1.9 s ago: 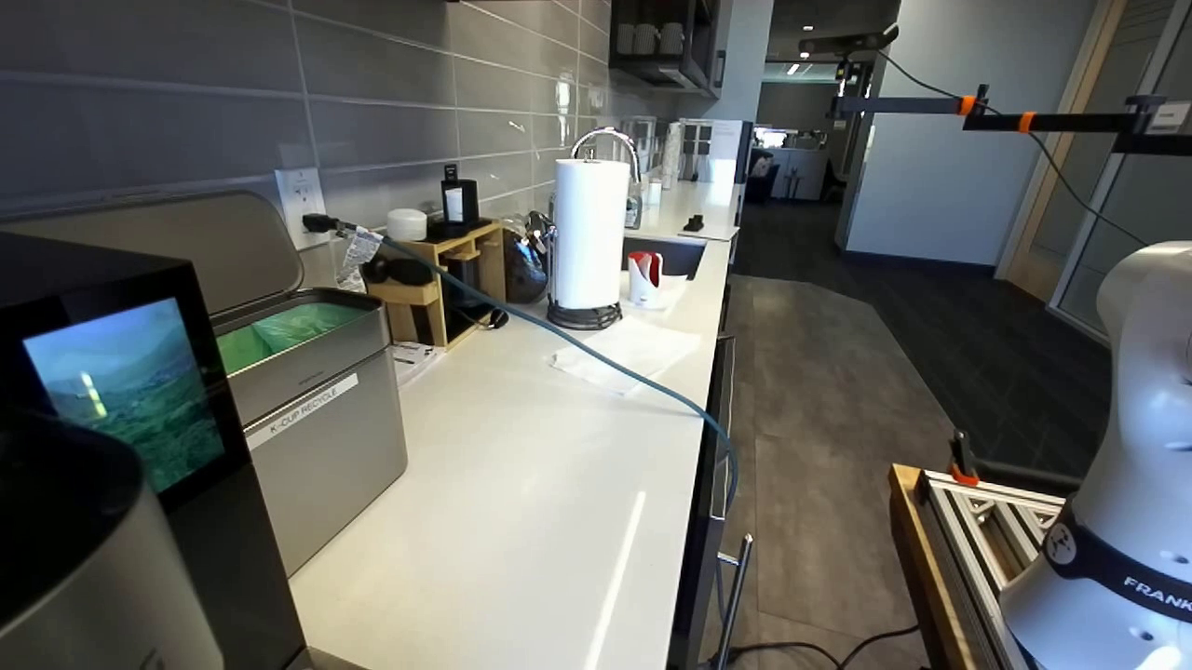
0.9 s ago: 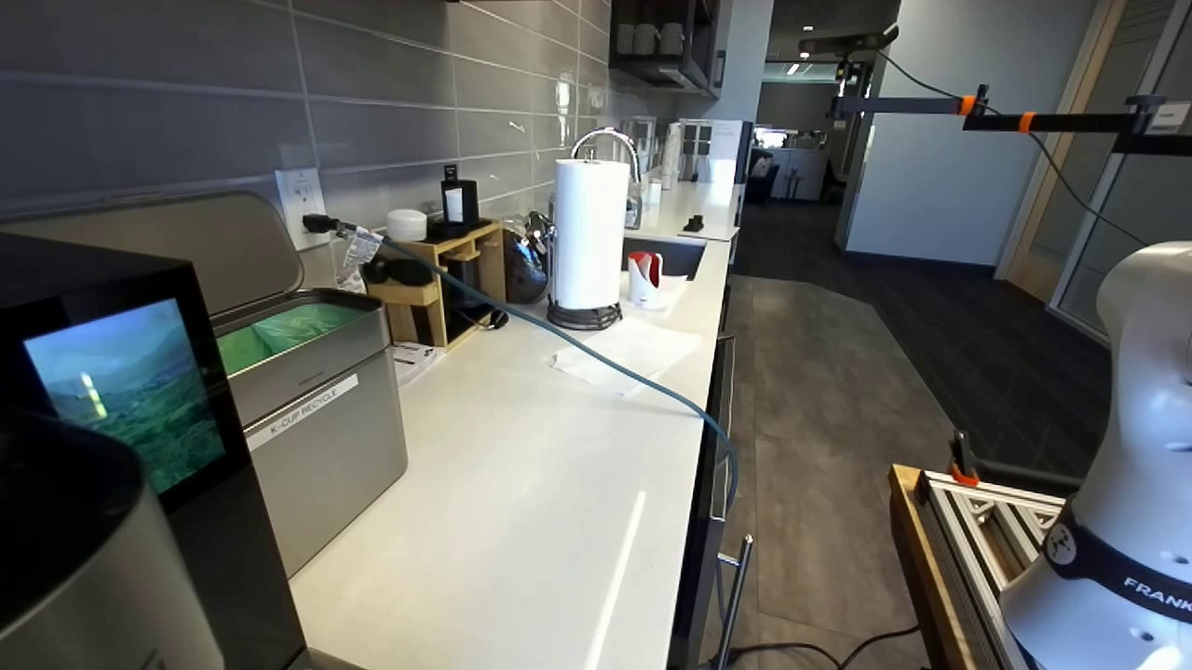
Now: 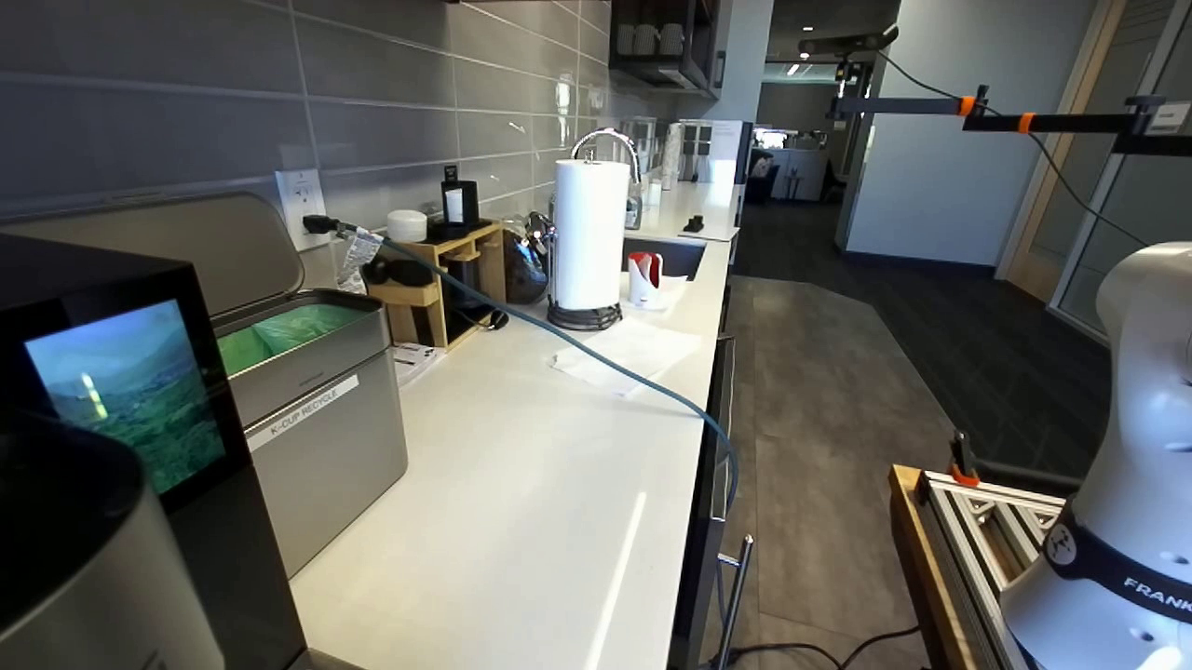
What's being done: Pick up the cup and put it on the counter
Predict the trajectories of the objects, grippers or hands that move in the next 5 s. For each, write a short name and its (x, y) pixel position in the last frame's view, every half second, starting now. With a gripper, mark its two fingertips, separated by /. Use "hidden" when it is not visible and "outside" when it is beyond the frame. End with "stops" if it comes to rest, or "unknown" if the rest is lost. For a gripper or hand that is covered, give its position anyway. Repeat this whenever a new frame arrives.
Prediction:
patterned paper cup: hidden hidden hidden hidden hidden (641, 6) (662, 68) (664, 151) (644, 200) (583, 280) (548, 343)
gripper: outside outside outside outside outside outside (658, 17)/outside (661, 140)/(640, 120) (656, 153)/(633, 135) (592, 245)/(562, 233) (561, 313)/(528, 310)

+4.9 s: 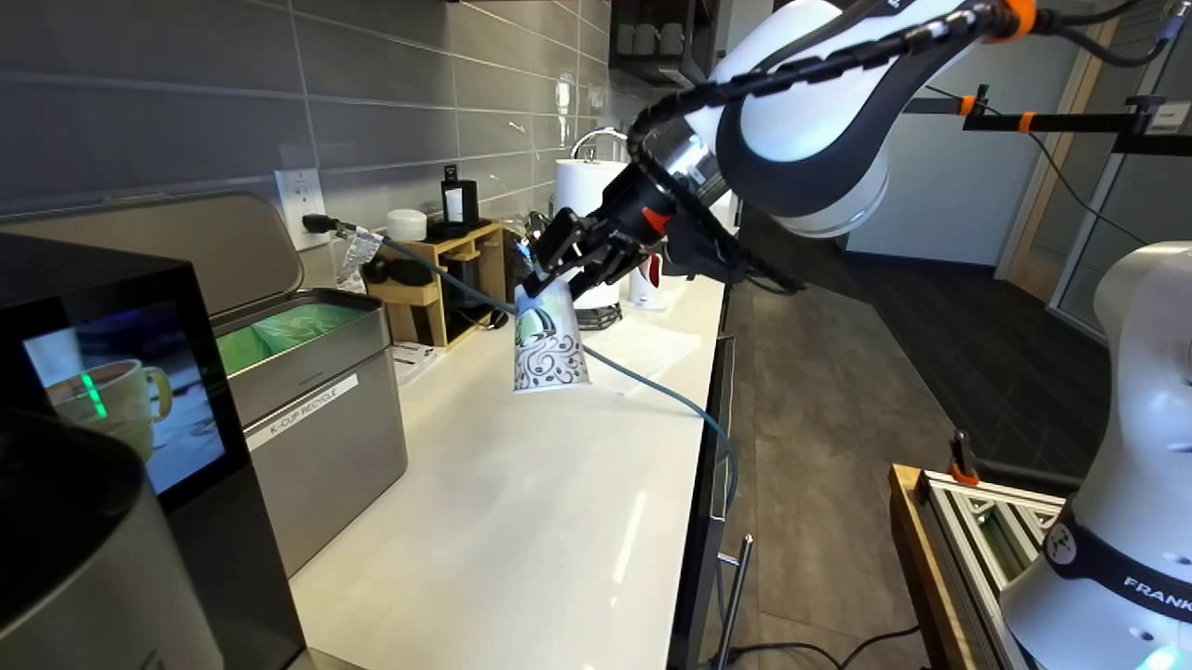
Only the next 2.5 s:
patterned paper cup: (548, 337) (548, 362) (533, 352) (540, 371) (541, 397) (544, 398)
gripper: (563, 298)/(529, 293) (563, 328)/(531, 330) (547, 311)/(516, 312) (556, 329)/(524, 334) (559, 351)/(519, 364) (593, 336)/(547, 352)

